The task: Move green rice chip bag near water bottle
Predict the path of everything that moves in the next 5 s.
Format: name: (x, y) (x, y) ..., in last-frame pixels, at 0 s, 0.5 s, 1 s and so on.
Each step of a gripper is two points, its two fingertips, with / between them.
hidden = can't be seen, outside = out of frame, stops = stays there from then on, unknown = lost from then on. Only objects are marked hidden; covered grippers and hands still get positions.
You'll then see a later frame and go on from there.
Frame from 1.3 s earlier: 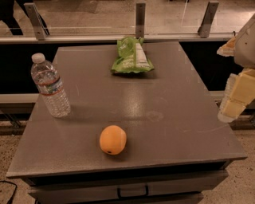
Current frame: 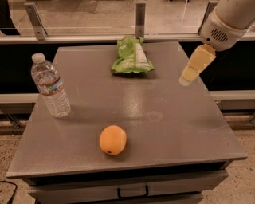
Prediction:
green rice chip bag: (132, 57) (132, 57) (132, 57) (132, 57) (132, 57) (132, 57) (132, 57) (134, 55) (132, 56) (128, 57) (124, 58)
robot gripper: (183, 83)/(218, 39) (171, 73)/(208, 38) (159, 63)/(197, 37) (146, 58)/(184, 40) (135, 57)/(174, 43) (129, 58)/(167, 47) (124, 58)/(162, 48) (127, 59)/(151, 52) (128, 58)/(143, 54) (126, 57)/(137, 53) (125, 55)/(131, 53)

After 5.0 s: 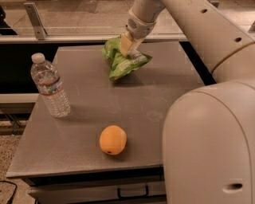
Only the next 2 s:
green rice chip bag: (124, 58) (111, 63) (98, 68) (89, 75) (86, 81)
robot gripper: (125, 55)/(131, 53) (112, 60)/(118, 57) (100, 66)/(106, 63) (90, 72)/(97, 69) (86, 77)/(93, 74)

